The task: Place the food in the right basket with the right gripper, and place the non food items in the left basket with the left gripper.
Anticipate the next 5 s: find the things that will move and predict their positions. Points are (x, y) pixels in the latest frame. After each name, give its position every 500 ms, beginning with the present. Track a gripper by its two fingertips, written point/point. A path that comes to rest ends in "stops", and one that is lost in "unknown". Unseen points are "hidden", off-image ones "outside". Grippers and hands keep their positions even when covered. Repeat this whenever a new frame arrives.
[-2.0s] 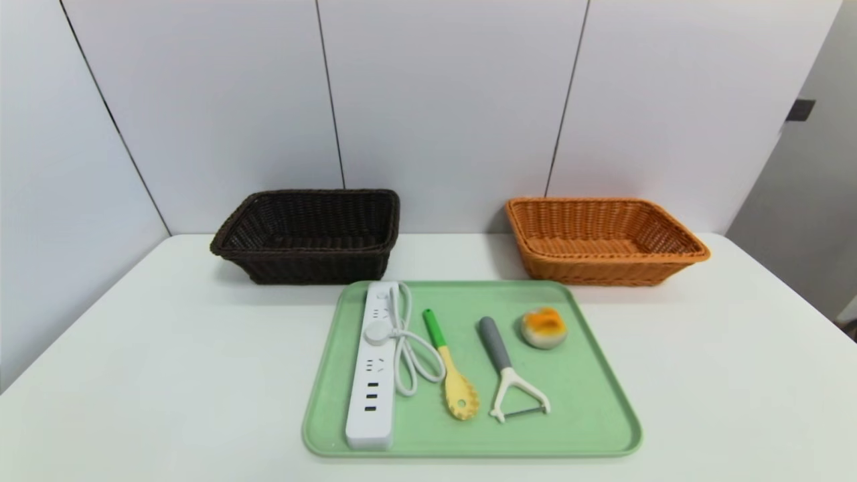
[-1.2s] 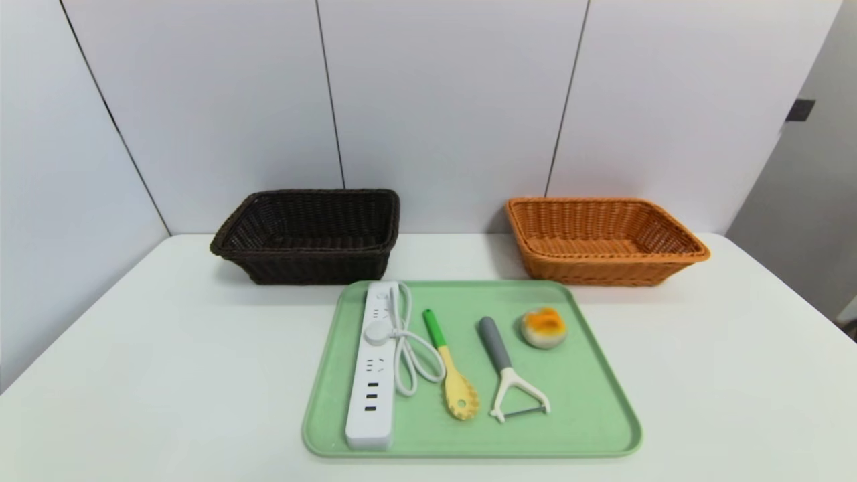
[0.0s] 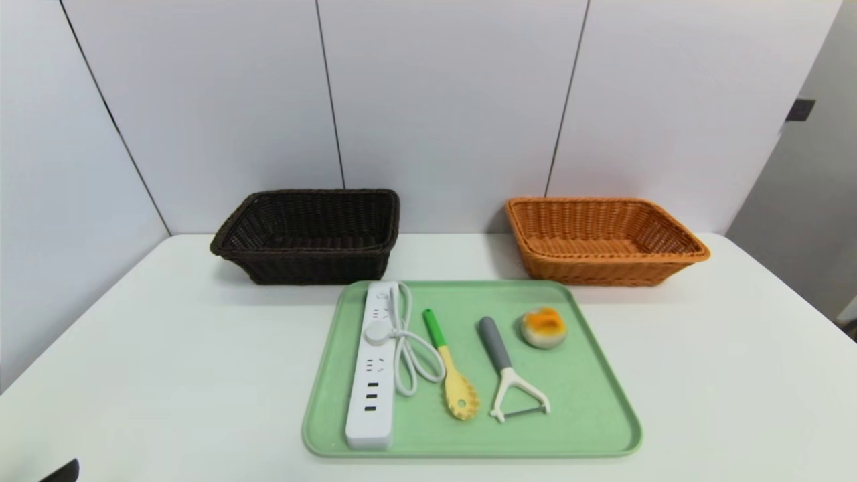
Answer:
robot's left gripper: outside/(73, 457) (66, 277)/(151, 287) (221, 262)/(294, 263) (300, 283)/(375, 280) (328, 310)/(403, 307) (335, 316)/(407, 314) (344, 326)/(414, 325) (347, 329)/(416, 329) (356, 327)/(423, 326) (357, 334)/(423, 333) (354, 336)/(419, 336)
robot's right gripper: outside outside (744, 293)/(816, 281) (692, 273)/(759, 262) (678, 264)/(744, 254) (654, 259)/(714, 239) (650, 268)/(708, 244) (653, 273)/(710, 248) (657, 278)/(714, 253) (661, 285)/(718, 258) (665, 287)/(721, 260)

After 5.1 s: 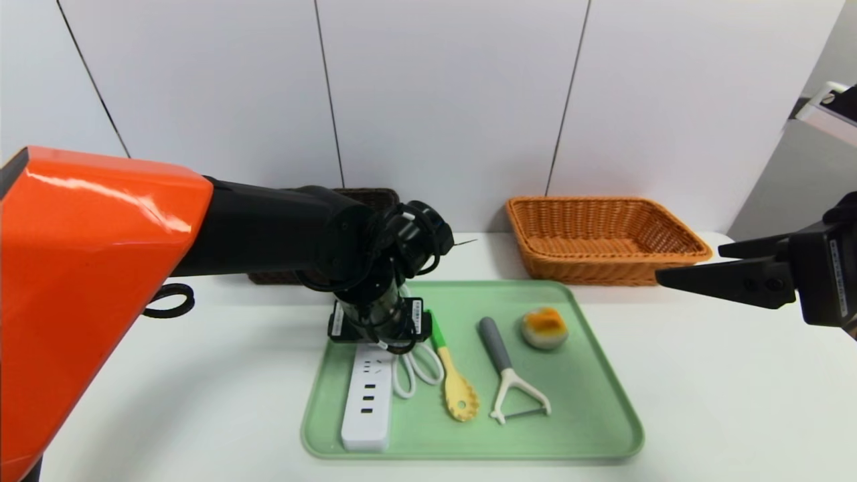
white power strip: (380, 364) (377, 364) (374, 364) (370, 363) (367, 359) (349, 360) (343, 355) stops
robot's left gripper: (354, 336)/(419, 336) (359, 338)/(410, 338) (363, 339)/(400, 339) (360, 333)/(393, 333) (355, 325)/(390, 325) (366, 309)/(367, 309) (362, 289)/(363, 289) (359, 285)/(361, 285) (342, 285)/(378, 284) (312, 289)/(374, 288) (300, 293)/(369, 293)

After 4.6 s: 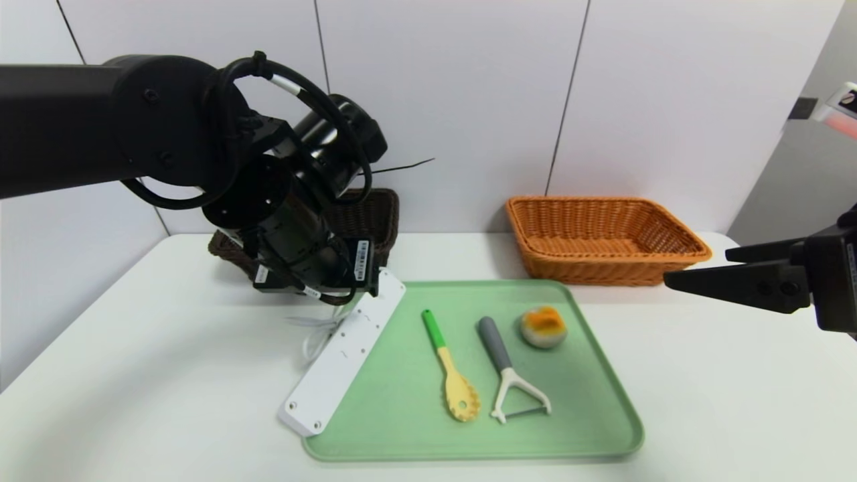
white power strip: (343, 355) (343, 355) (343, 355) (343, 355) (347, 359) (349, 361) (350, 362) (358, 367) (361, 367) stops
robot's left gripper: (307, 288)/(372, 288) (302, 294)/(371, 295) (317, 302)/(384, 305) (320, 305)/(384, 309) (317, 311)/(382, 317) (331, 311)/(397, 320) (335, 318)/(400, 329) (345, 327)/(410, 341) (347, 334)/(411, 348) (354, 335)/(404, 346) (356, 332)/(399, 341)

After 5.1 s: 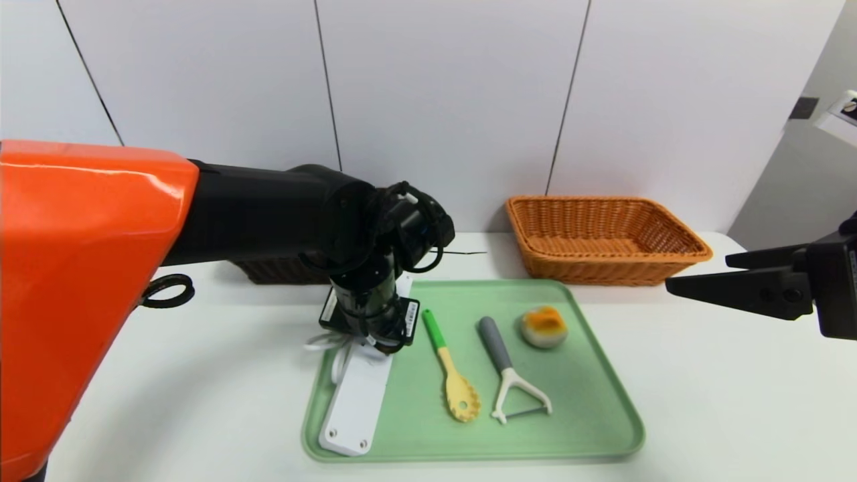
white power strip: (364, 364) (353, 350) (342, 343) (334, 328) (306, 265) (264, 197) (238, 159) (265, 168) (291, 189) (298, 212) (319, 240)
robot's left gripper: (356, 330)/(398, 339) (350, 311)/(392, 319) (341, 299)/(382, 306) (341, 290)/(383, 298) (316, 222)/(360, 226) (274, 171)/(312, 184) (260, 134)/(285, 167) (282, 145)/(295, 180) (306, 166)/(318, 196) (306, 162)/(323, 200) (299, 146)/(323, 194)
robot's right gripper: (676, 295)/(730, 270) (676, 294)/(730, 268) (676, 293)/(730, 268) (678, 293)/(732, 267) (681, 293)/(735, 267) (685, 293)/(738, 267) (686, 294)/(739, 268) (686, 295)/(739, 268) (689, 298)/(743, 272) stops

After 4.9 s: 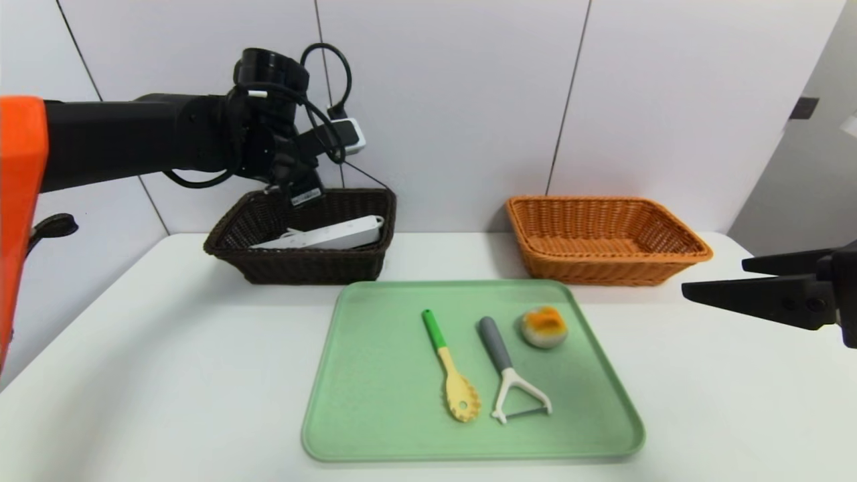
yellow pasta spoon with green handle: (450, 370) (450, 370) (450, 370) (450, 370) (450, 370) (450, 370) (450, 370) (450, 370) (449, 370) (442, 368) (424, 349)
robot's left gripper: (301, 151)/(323, 198) (306, 140)/(358, 179) (336, 197)/(404, 226) (369, 255)/(446, 277) (382, 322)/(459, 329) (393, 340)/(466, 345) (390, 339)/(462, 343) (392, 343)/(460, 347) (395, 348)/(460, 351) (418, 356)/(445, 357) (427, 353)/(429, 353)
robot's right gripper: (691, 301)/(746, 274) (702, 306)/(756, 278) (715, 309)/(768, 280) (726, 312)/(778, 282) (731, 317)/(783, 285) (736, 325)/(786, 291) (736, 328)/(785, 294) (737, 333)/(786, 298) (738, 333)/(788, 298) (744, 332)/(793, 296) (746, 331)/(795, 296)

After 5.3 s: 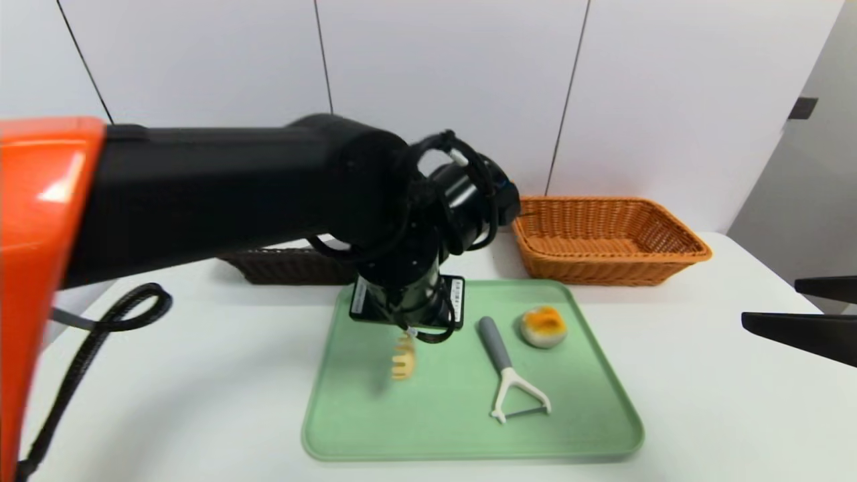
yellow pasta spoon with green handle: (412, 321) (346, 250) (285, 187) (275, 185) (281, 210) (283, 236) (283, 236) (283, 236) hidden hidden (283, 236)
robot's left gripper: (416, 320)/(417, 321) (339, 231)/(340, 231) (295, 179)/(297, 180) (279, 185)/(279, 187) (292, 198)/(292, 202) (285, 180)/(294, 215) (302, 161)/(332, 207) (399, 182)/(418, 247) (451, 235)/(500, 289) (460, 294)/(527, 327) (460, 325)/(528, 349)
robot's right gripper: (750, 332)/(798, 296) (760, 339)/(807, 301) (772, 347)/(818, 307) (782, 359)/(828, 317) (783, 358)/(831, 318) (778, 358)/(827, 319) (786, 360)/(834, 320) (797, 355)/(848, 318) (801, 361)/(854, 326) (799, 376)/(852, 339) (804, 382)/(856, 344)

